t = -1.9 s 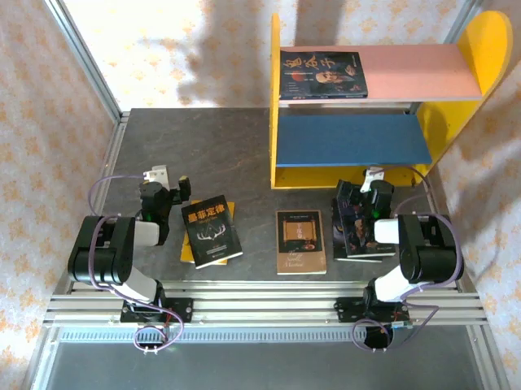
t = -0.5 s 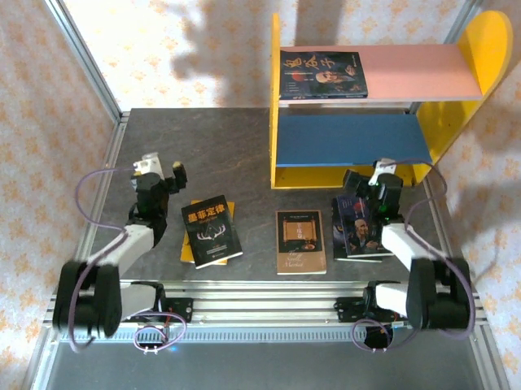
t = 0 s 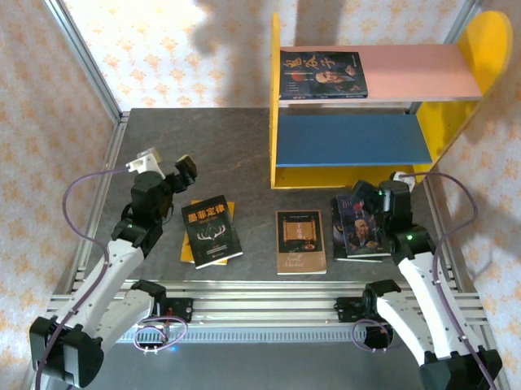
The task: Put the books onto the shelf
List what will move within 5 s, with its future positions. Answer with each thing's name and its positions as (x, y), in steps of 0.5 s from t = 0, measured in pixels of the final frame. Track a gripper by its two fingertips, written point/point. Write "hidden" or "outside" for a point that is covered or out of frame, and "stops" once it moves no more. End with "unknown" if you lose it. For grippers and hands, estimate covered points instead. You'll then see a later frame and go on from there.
dark blue book with portrait: (365, 224) (364, 224) (363, 224) (361, 224) (357, 224) stops
robot's left gripper: (157, 169)/(185, 158) (200, 168)/(230, 167) (224, 181)/(252, 183) (242, 184)/(269, 189) (259, 192)/(286, 197) (265, 191)/(292, 197) (266, 191)/(293, 196) (268, 191)/(295, 197) (277, 199)/(304, 205) stops
robot's right gripper: (362, 186)/(391, 200) (337, 222)/(365, 230) (337, 224)/(362, 230) (341, 225)/(350, 227) (330, 225)/(335, 226) (322, 222)/(340, 227) (327, 224)/(351, 230) (333, 225)/(343, 227) (330, 225)/(336, 226) (327, 217)/(357, 221) (333, 225)/(353, 226)

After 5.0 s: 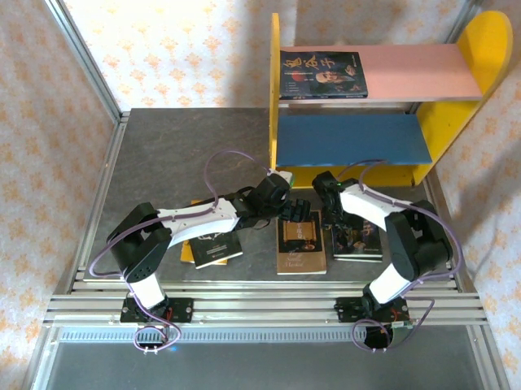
dark blue book with portrait: (354, 223) (357, 224) (351, 225) (341, 224) (340, 224) (344, 223) (338, 225) (332, 227) (330, 227) (326, 228) (313, 233)
robot's left gripper: (279, 200)/(306, 206) (283, 197)/(309, 204) (290, 201)/(315, 206) (289, 202)/(314, 206) (297, 204)/(319, 207) (305, 205)/(326, 207) (294, 200)/(317, 200) (294, 200)/(313, 198) (302, 194)/(312, 193) (307, 193)/(309, 193) (296, 203)/(297, 203)
robot's right gripper: (333, 225)/(355, 226) (336, 223)/(342, 223) (330, 225)/(333, 225) (316, 223)/(318, 223) (317, 223)/(318, 223) (323, 223)/(325, 223) (316, 226)/(318, 226) (308, 225)/(310, 225) (305, 224)/(307, 224) (305, 223)/(308, 223) (306, 218)/(315, 220)

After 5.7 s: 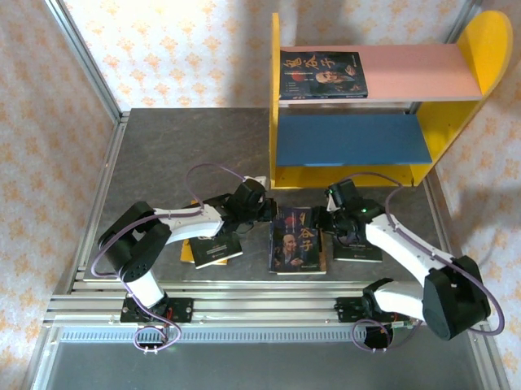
dark blue book with portrait: (295, 240) (292, 240) (290, 240) (289, 239) (290, 238) (290, 235) (284, 219) (270, 165) (261, 90) (267, 36) (273, 29)
robot's left gripper: (274, 207)/(275, 207) (266, 211)/(277, 211) (256, 226)/(270, 225) (267, 237)/(280, 236) (269, 234)/(279, 233) (279, 230)/(282, 229) (278, 219)/(281, 219) (259, 166)/(262, 168) (241, 79)/(245, 81) (254, 29)/(258, 30) (263, 14)/(267, 14)
robot's right gripper: (307, 222)/(322, 225) (303, 231)/(316, 234) (305, 233)/(313, 235) (304, 231)/(309, 233) (304, 231)/(309, 232) (303, 230)/(308, 231) (300, 213)/(312, 216) (308, 173)/(321, 176) (316, 115)/(329, 117) (313, 85)/(325, 87) (313, 64)/(323, 67)

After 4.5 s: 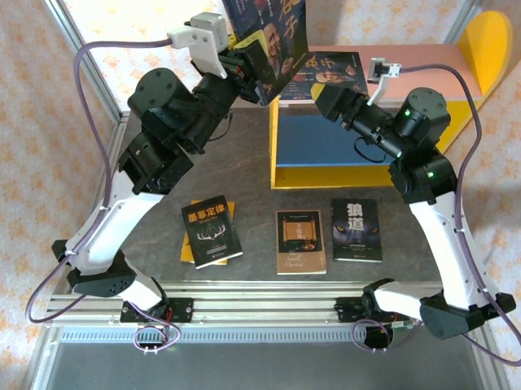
dark blue book with portrait: (267, 36) (272, 30) (278, 23) (279, 20) (276, 19) (276, 31) (278, 53) (281, 75) (278, 88) (270, 93) (263, 86)
robot's left gripper: (252, 31)/(257, 32) (263, 15)/(268, 15) (269, 22)/(273, 22) (263, 19)/(266, 18) (259, 20)/(261, 19) (247, 37)/(264, 31) (214, 52)/(233, 45) (226, 66)/(236, 58) (229, 79)/(238, 80) (232, 83)/(237, 85) (231, 83)/(232, 84)
robot's right gripper: (314, 88)/(325, 90) (313, 65)/(324, 69) (306, 53)/(310, 60) (311, 45)/(308, 48) (309, 45)/(309, 46) (304, 56)/(304, 56) (309, 73)/(310, 72) (316, 98)/(317, 98) (311, 102)/(312, 101) (304, 103)/(305, 102) (306, 101)/(309, 100)

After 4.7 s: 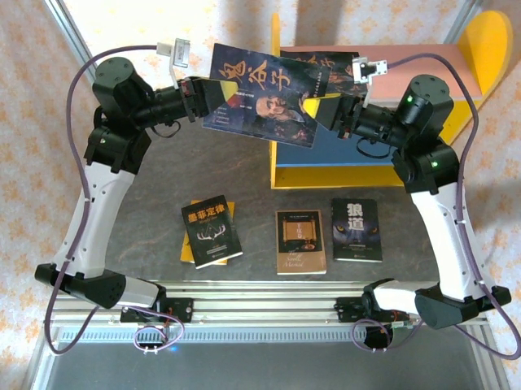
dark blue book with portrait: (267, 95) (259, 79) (272, 69) (282, 67) (322, 57) (339, 49) (335, 56) (331, 60) (329, 60) (327, 58) (325, 63)
robot's left gripper: (233, 84)/(234, 85) (226, 73)/(226, 73) (239, 64)/(239, 64) (248, 62)/(249, 61) (248, 76)/(257, 75) (223, 89)/(237, 92) (223, 98)/(238, 101) stops
robot's right gripper: (305, 103)/(306, 102) (306, 97)/(314, 95) (310, 93)/(317, 94) (319, 91)/(321, 91) (351, 81)/(353, 82) (375, 64)/(377, 65) (363, 74)/(364, 76) (361, 75)/(363, 76) (358, 76)/(359, 77) (355, 70)/(357, 72) (352, 68)/(357, 73)

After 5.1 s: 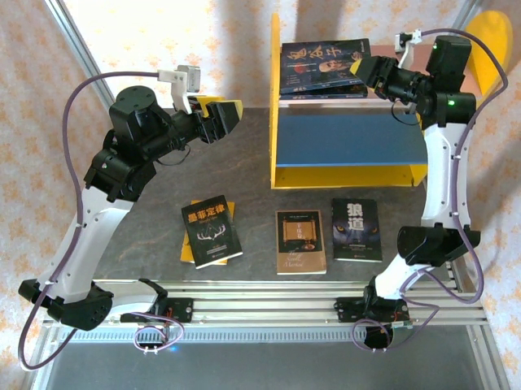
robot's left gripper: (224, 99)/(240, 103) (224, 99)/(240, 103) (222, 100)/(238, 104) (219, 100)/(235, 105) (219, 101)/(235, 105) (233, 107)/(249, 111) (236, 108)/(253, 113) (242, 106)/(259, 111) stops
robot's right gripper: (351, 69)/(357, 74) (352, 73)/(360, 79) (354, 76)/(358, 79) (354, 77)/(360, 81) (358, 74)/(373, 81) (355, 75)/(371, 82) (349, 70)/(365, 76) (348, 67)/(364, 74) (347, 67)/(363, 74) (347, 68)/(364, 75) (348, 78)/(367, 85)

